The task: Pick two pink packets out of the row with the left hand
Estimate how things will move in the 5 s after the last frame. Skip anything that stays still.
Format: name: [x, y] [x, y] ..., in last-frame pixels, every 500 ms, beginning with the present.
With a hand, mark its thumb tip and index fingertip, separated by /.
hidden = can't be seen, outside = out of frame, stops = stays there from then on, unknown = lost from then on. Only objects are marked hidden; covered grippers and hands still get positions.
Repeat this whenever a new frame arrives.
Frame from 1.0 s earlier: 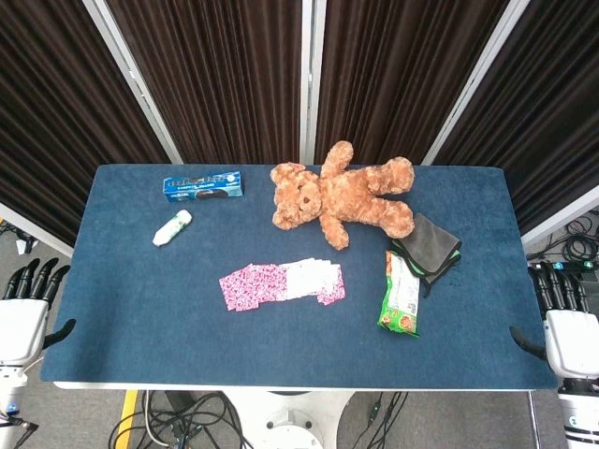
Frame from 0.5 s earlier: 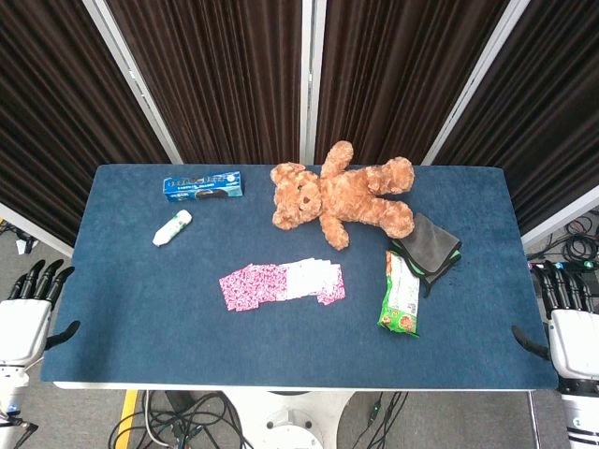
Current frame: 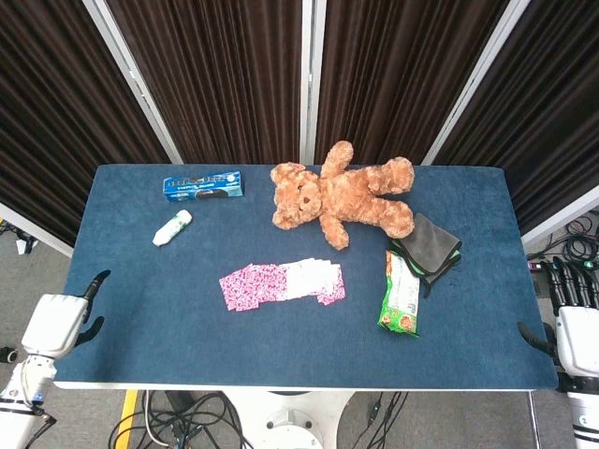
pink patterned packet: [234, 291] [234, 291] [234, 291] [234, 291] [230, 289] [202, 274] [186, 267] stops
pink patterned packet: [241, 292] [241, 292] [241, 292] [241, 292] [241, 292] [241, 292] [241, 292] [241, 293] [241, 295] [230, 316] [220, 331]
left robot hand: [102, 318]/[109, 271] [175, 312]/[197, 281] [195, 312]/[217, 283] [214, 313]/[234, 287] [213, 313]/[233, 288] [186, 301]/[205, 276] [182, 297]/[201, 270] [204, 304]/[224, 277] [216, 311]/[235, 285] [208, 333]/[227, 307] [192, 342]/[212, 316]

